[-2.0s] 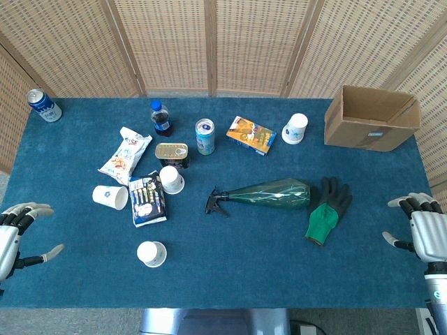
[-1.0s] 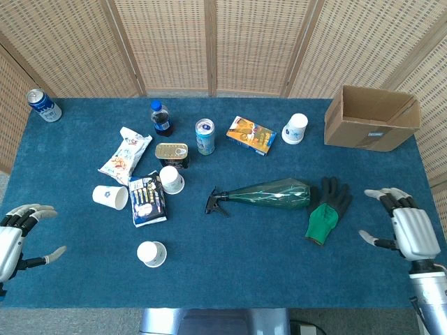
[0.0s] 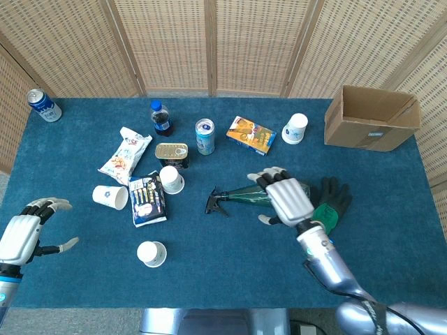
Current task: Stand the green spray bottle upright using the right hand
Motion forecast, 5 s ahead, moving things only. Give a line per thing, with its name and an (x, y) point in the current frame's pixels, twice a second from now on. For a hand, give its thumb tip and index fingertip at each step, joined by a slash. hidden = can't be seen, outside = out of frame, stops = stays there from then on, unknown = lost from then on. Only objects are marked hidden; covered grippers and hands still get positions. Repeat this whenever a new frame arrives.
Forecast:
green spray bottle: (265, 195) (265, 195) (265, 195) (265, 195) (265, 195) (265, 198) (262, 195) (263, 181) (277, 175) (282, 173) (285, 171)
right robot hand: (258, 216)/(247, 176) (235, 219)/(221, 183) (238, 211)/(223, 177) (246, 205)/(235, 177) (244, 203)/(235, 183) (243, 204)/(235, 188) (237, 202)/(230, 175) (243, 184)/(249, 157) (261, 169)/(276, 143) (269, 165)/(285, 142) (273, 165)/(288, 143)

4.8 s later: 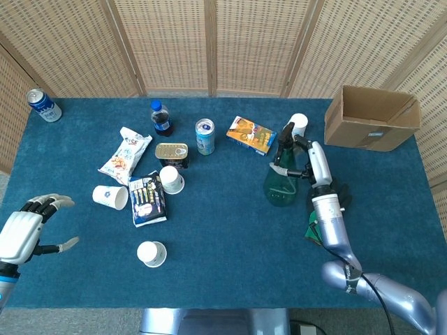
green spray bottle: (282, 170) (289, 173) (291, 177) (293, 179) (296, 179) stops
left robot hand: (79, 238)/(75, 204) (80, 240)/(75, 205) (81, 241)/(78, 205) (83, 241)/(79, 206) (84, 241)/(80, 206) (85, 241)/(81, 205) (87, 242)/(84, 206) (88, 243)/(86, 206) (89, 243)/(87, 206) (92, 243)/(90, 207) (94, 244)/(92, 207)
right robot hand: (270, 164)/(287, 140) (276, 167)/(290, 147) (279, 172)/(290, 154) (281, 176)/(289, 158) (279, 177)/(286, 158) (280, 177)/(286, 156) (284, 178)/(291, 154) (289, 179)/(295, 152) (294, 178)/(298, 151) (303, 178)/(306, 151) (319, 181)/(324, 155)

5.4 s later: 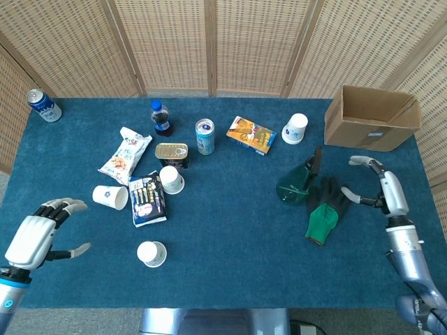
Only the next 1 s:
left robot hand: (91, 244)/(87, 207) (65, 250)/(57, 214) (55, 258)/(45, 223)
right robot hand: (342, 188)/(349, 163) (374, 203)/(381, 192) (383, 217)/(388, 202)

